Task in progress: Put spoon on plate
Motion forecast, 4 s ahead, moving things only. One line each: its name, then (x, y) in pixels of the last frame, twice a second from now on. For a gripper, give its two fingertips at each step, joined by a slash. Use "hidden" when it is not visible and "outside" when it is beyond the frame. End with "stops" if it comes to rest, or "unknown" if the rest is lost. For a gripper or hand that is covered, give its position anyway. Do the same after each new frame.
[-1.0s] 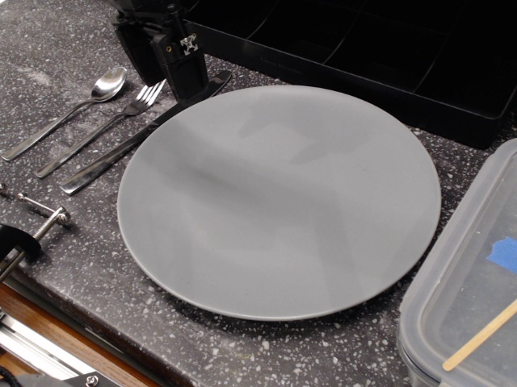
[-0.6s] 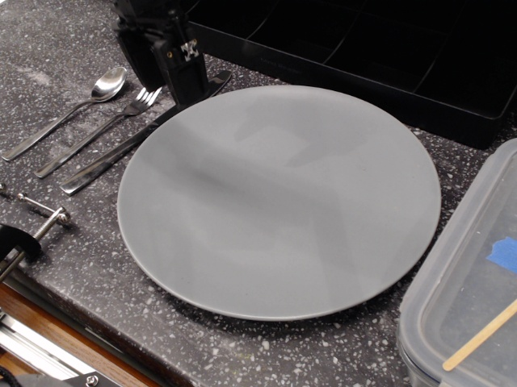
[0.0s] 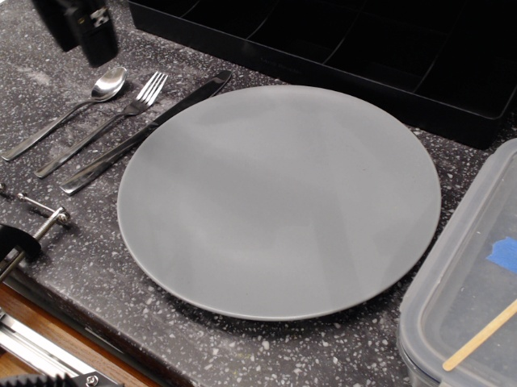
silver spoon: (71, 112) (71, 112) (71, 112) (71, 112) (71, 112) (74, 111) (78, 108) (138, 65) (193, 112)
black robot gripper: (69, 48)/(104, 61) (20, 57)/(54, 75) (19, 95)/(51, 111) (38, 100)/(69, 114) (57, 102)/(86, 114) (64, 104)/(86, 113) (78, 106)/(88, 110) (139, 62)/(150, 66) (195, 107)/(206, 112)

